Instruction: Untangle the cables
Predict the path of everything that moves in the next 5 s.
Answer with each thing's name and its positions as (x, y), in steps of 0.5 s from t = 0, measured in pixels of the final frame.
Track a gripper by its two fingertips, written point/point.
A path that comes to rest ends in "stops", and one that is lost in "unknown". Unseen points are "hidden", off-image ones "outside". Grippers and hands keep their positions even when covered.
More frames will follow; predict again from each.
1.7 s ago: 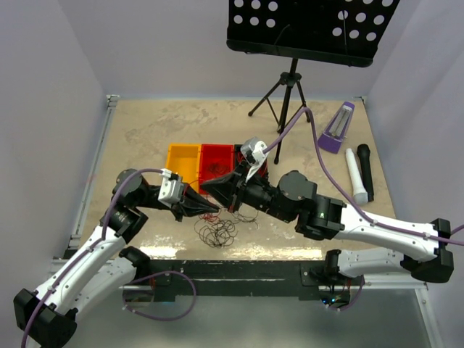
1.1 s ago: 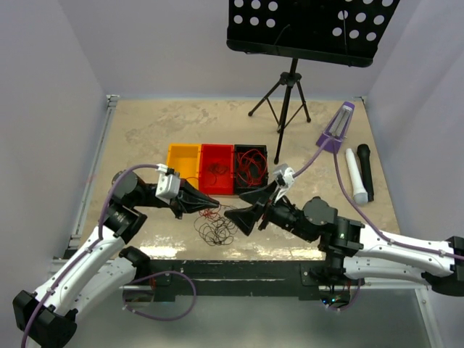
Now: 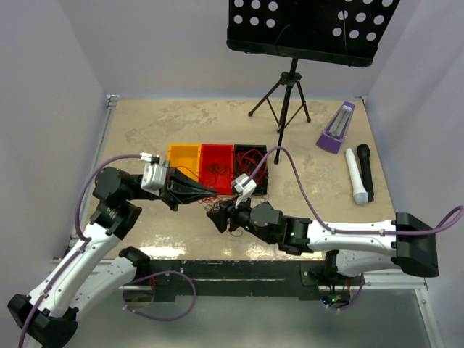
thin red cable: (209, 201) (197, 179) (181, 142) (144, 121) (111, 118) (78, 146) (94, 140) (161, 135) (166, 157) (169, 147) (195, 149)
thin black cable: (223, 212) (228, 219) (233, 226) (235, 227) (236, 228) (236, 228) (237, 230) (241, 229) stops
robot's left gripper: (216, 192)/(216, 192) (209, 178)/(209, 178) (181, 101)/(181, 101) (87, 20)/(87, 20) outside outside (91, 26)/(91, 26) (167, 73)/(167, 73) (185, 93)/(185, 93) (183, 95)/(184, 95) (172, 110)/(172, 110)
robot's right gripper: (208, 213)/(219, 204) (220, 215)/(220, 215) (227, 226)/(228, 226) (231, 229)/(231, 229) (232, 231)/(232, 231) (232, 235)/(235, 234) (217, 220)/(233, 215) (221, 198)/(240, 184) (192, 204)/(211, 181) (166, 188)/(183, 168) (205, 146)/(205, 146)

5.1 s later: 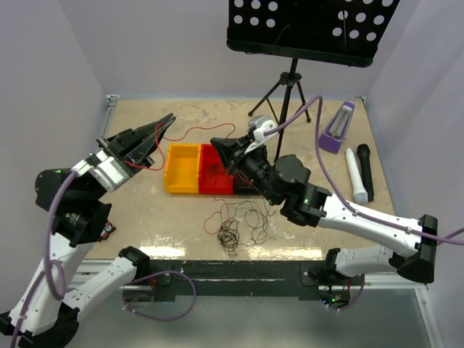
thin red cable: (202, 150) (239, 151) (246, 152) (246, 152) (246, 152) (246, 151) (250, 158) (251, 163) (251, 166) stops
robot's left gripper: (174, 113)/(174, 113) (202, 152)/(212, 184) (203, 163)/(210, 195) (199, 163)/(207, 195) (200, 164)/(206, 188) (200, 166)/(206, 184) (202, 166)/(206, 182) stops
robot's right gripper: (213, 138)/(213, 138) (240, 112)/(240, 112) (248, 110)/(248, 110) (250, 111)/(250, 111) (240, 111)/(240, 111) (241, 107)/(241, 107) (260, 122)/(260, 122) (265, 135)/(265, 135) (256, 150)/(256, 150) (248, 155)/(254, 155) (247, 149)/(259, 150)

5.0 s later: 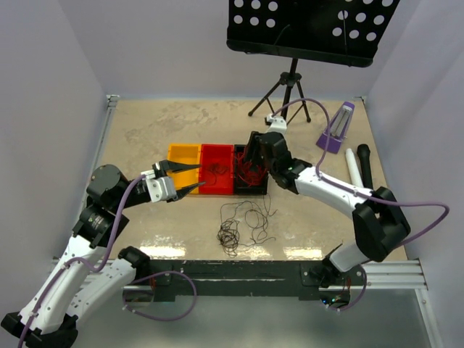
robot's left gripper: (202, 165)/(206, 180) (202, 165)/(206, 180) (202, 165)/(206, 180) (202, 165)/(206, 180) (200, 165)/(205, 181) (199, 165)/(204, 181) (199, 166)/(204, 181) (201, 167)/(206, 183) (204, 171)/(208, 197) (222, 209)/(218, 232) (229, 212)/(227, 227)
robot's right gripper: (246, 149)/(259, 150) (251, 152)/(254, 152) (255, 165)/(255, 165) (248, 182)/(248, 182) (243, 184)/(243, 184) (246, 171)/(246, 171) (244, 171)/(244, 171) (244, 146)/(248, 146) (261, 174)/(268, 174) (243, 210)/(249, 209) (247, 199)/(252, 198)

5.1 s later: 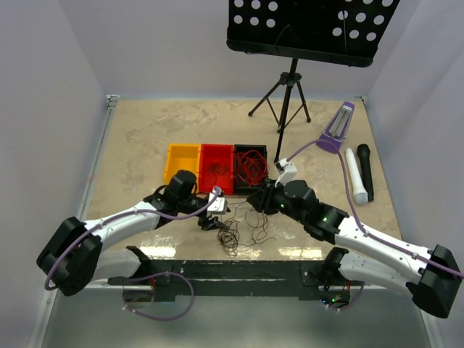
thin black cable: (241, 228) (241, 226) (239, 220) (237, 219) (237, 217) (237, 215) (236, 209) (234, 211) (231, 217) (233, 217) (222, 223)
robot's left gripper: (230, 212)/(228, 227) (230, 222)/(230, 222) (229, 204)/(229, 204) (225, 201)/(225, 201) (225, 199)/(225, 199) (226, 197)/(226, 197) (226, 194)/(226, 194) (223, 193)/(223, 193) (219, 185)/(219, 185) (218, 182)/(218, 184) (207, 202)/(207, 202)
robot's right gripper: (248, 198)/(253, 198) (254, 192)/(257, 192) (244, 196)/(254, 191) (238, 199)/(245, 189) (232, 200)/(237, 193) (223, 193)/(225, 192) (235, 185)/(239, 183) (257, 176)/(263, 176) (266, 183)/(273, 183) (258, 183)/(271, 180) (245, 203)/(260, 202)

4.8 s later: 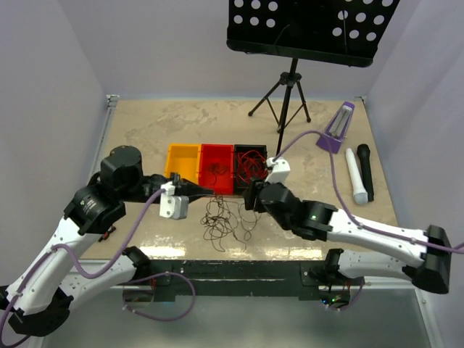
thin black cable: (225, 221) (214, 226) (213, 226) (212, 225) (215, 223) (220, 227) (223, 231) stops
robot's left gripper: (213, 193)/(213, 193) (194, 215)/(194, 215) (188, 219)/(188, 219) (183, 225)/(183, 225) (176, 226)/(174, 229) (190, 202)/(179, 226) (209, 201)/(202, 225) (209, 209)/(201, 230) (208, 211)/(200, 231) stops
robot's right gripper: (244, 192)/(259, 190) (246, 211)/(263, 211) (257, 200)/(266, 202) (274, 180)/(274, 180) (321, 143)/(321, 143) (305, 147)/(305, 147) (271, 198)/(273, 198) (246, 204)/(257, 201) (236, 216)/(245, 211) (239, 208)/(249, 204) (244, 210)/(251, 207)

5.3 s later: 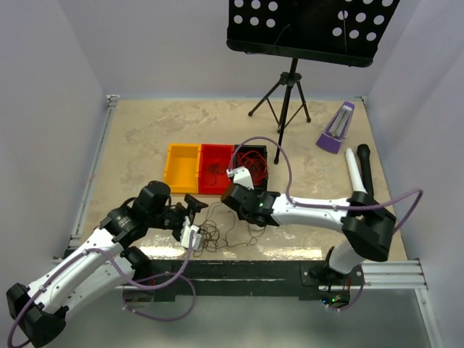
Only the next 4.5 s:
thin black cable: (220, 231) (220, 230) (220, 229) (220, 229) (220, 227) (218, 226) (218, 223) (221, 215) (224, 224) (225, 228)
robot's left gripper: (208, 206)/(201, 229) (224, 183)/(226, 211) (228, 198)/(228, 213) (225, 189)/(227, 208) (228, 192)/(229, 211) (226, 195)/(227, 203) (226, 191)/(227, 193) (222, 197)/(222, 199) (217, 210)/(217, 211) (218, 208)/(218, 210)
robot's right gripper: (244, 207)/(244, 207) (233, 201)/(233, 201) (231, 203)/(231, 203) (232, 201)/(232, 201) (230, 202)/(230, 202) (229, 202)/(229, 202) (219, 197)/(219, 197) (244, 171)/(244, 171) (304, 129)/(304, 129) (224, 214)/(240, 201)

